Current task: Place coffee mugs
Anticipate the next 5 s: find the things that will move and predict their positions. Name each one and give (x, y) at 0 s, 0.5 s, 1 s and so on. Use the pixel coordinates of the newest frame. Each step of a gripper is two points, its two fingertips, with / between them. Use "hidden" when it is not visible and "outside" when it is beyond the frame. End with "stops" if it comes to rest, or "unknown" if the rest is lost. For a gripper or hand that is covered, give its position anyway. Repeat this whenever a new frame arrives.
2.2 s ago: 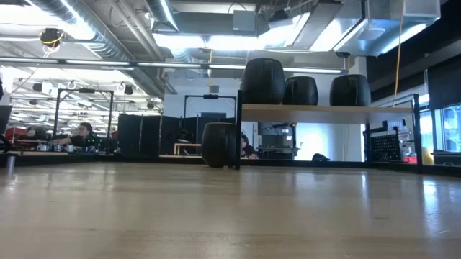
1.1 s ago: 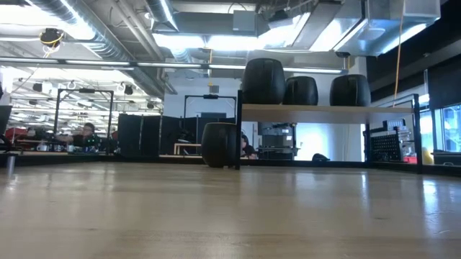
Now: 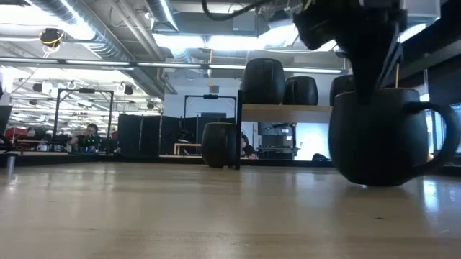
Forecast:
black mug with orange rim: (388, 137) (376, 138) (374, 138) (374, 138) (374, 138) (373, 139) (373, 137) (363, 118) (345, 90) (328, 62) (321, 69)
robot's right gripper: (361, 103)/(361, 104) (348, 100)/(352, 104) (449, 17)/(452, 36) (431, 29)/(441, 49) (430, 86)/(444, 98) (401, 131)/(420, 139) (401, 139)/(404, 140) (392, 67)/(396, 69) (347, 34)/(351, 36) (336, 52)/(340, 53) (326, 66)/(329, 66)

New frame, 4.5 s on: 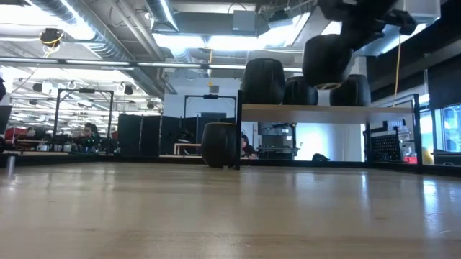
black mug with orange rim: (328, 62) (321, 69) (315, 75) (308, 82) (310, 83) stops
robot's left gripper: outside outside outside outside outside outside outside (193, 52)/(198, 46) (202, 97)/(211, 92) (205, 124)/(214, 120) (206, 135)/(215, 133)
robot's right gripper: (336, 52)/(340, 53) (326, 66)/(329, 66) (319, 70)/(323, 70) (316, 76)/(320, 77) (313, 76)/(324, 78) (326, 58)/(340, 59) (326, 38)/(339, 42) (353, 29)/(363, 34) (360, 27)/(369, 32) stops

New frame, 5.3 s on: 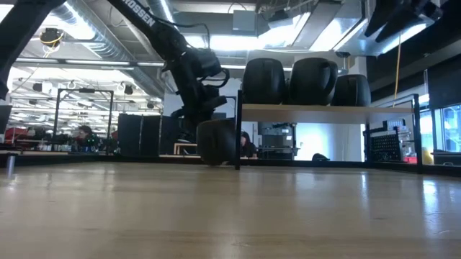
black mug with yellow rim: (216, 142) (208, 99) (207, 87) (206, 83) (206, 83) (205, 82) (199, 76) (193, 69) (198, 98) (191, 130) (192, 130)
robot's left gripper: (209, 137)/(211, 137) (198, 102)/(199, 101) (196, 84)/(197, 84) (198, 84)/(198, 83) (198, 84)/(198, 83) (198, 84)/(198, 83) (194, 82)/(194, 82) (194, 74)/(194, 74) (207, 102)/(207, 102) (198, 121)/(198, 121) (199, 122)/(199, 122)
robot's right gripper: (365, 36)/(376, 41) (364, 38)/(377, 44) (354, 68)/(364, 71) (361, 74)/(362, 74) (354, 80)/(354, 80) (346, 79)/(346, 79) (345, 30)/(345, 30) (335, 18)/(335, 18) (341, 33)/(341, 33) (340, 46)/(340, 46) (342, 47)/(342, 47)

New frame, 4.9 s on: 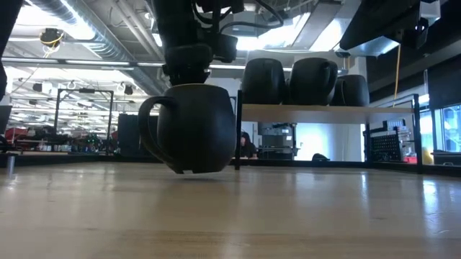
black mug with yellow rim: (191, 129) (197, 136) (197, 136) (197, 136) (199, 136) (201, 136) stops
robot's left gripper: (199, 122)/(199, 122) (203, 120)/(205, 120) (187, 64)/(186, 61) (160, 121)/(158, 120) (176, 134)/(175, 134) (177, 134)/(175, 133) (169, 133)/(165, 130) (161, 129)/(155, 126) (151, 92)/(145, 86) (147, 92)/(141, 85) (147, 92)/(141, 85)
robot's right gripper: (342, 47)/(342, 47) (348, 48)/(348, 48) (315, 16)/(318, 36) (257, 99)/(269, 110) (245, 109)/(256, 117) (247, 121)/(258, 127) (246, 121)/(258, 126) (247, 108)/(258, 115) (263, 36)/(272, 63) (223, 72)/(246, 88) (212, 88)/(237, 102)

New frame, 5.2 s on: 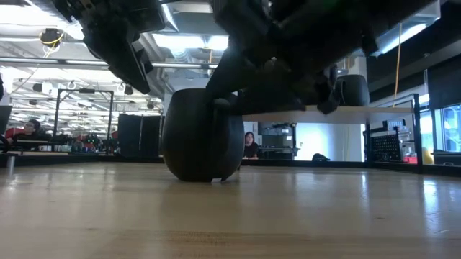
black mug with yellow rim: (203, 135) (200, 135) (200, 135) (256, 96) (316, 62) (351, 58) (358, 47) (348, 16) (333, 4) (340, 6) (354, 25)
robot's left gripper: (147, 92)/(141, 85) (148, 92)/(142, 85) (148, 92)/(142, 85) (139, 91)/(133, 82) (129, 91)/(122, 81) (129, 91)/(121, 81) (125, 90)/(117, 80) (126, 90)/(118, 80) (129, 92)/(122, 82) (132, 92)/(125, 83) (134, 93)/(128, 85)
robot's right gripper: (210, 98)/(235, 111) (210, 120)/(232, 130) (219, 127)/(224, 129) (257, 80)/(262, 83) (335, 42)/(340, 45) (374, 38)/(378, 40) (378, 30)/(383, 33) outside outside outside (366, 13)/(369, 14)

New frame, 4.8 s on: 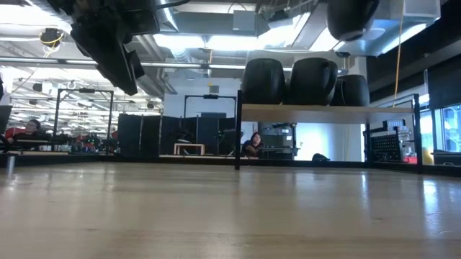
black mug with yellow rim: (352, 12) (358, 45) (362, 60) (366, 76) (367, 82) stops
robot's left gripper: (133, 93)/(127, 84) (134, 93)/(128, 85) (135, 93)/(128, 85) (138, 93)/(132, 85) (140, 94)/(134, 86) (140, 94)/(134, 87) (140, 94)/(134, 87) (140, 94)/(134, 87) (147, 51)/(142, 43) outside outside
robot's right gripper: outside (370, 27)/(373, 28) (376, 49)/(380, 50) (375, 64)/(379, 65) (375, 73)/(379, 74) (374, 75)/(379, 76) (371, 73)/(386, 75) (368, 46)/(383, 50) outside outside outside

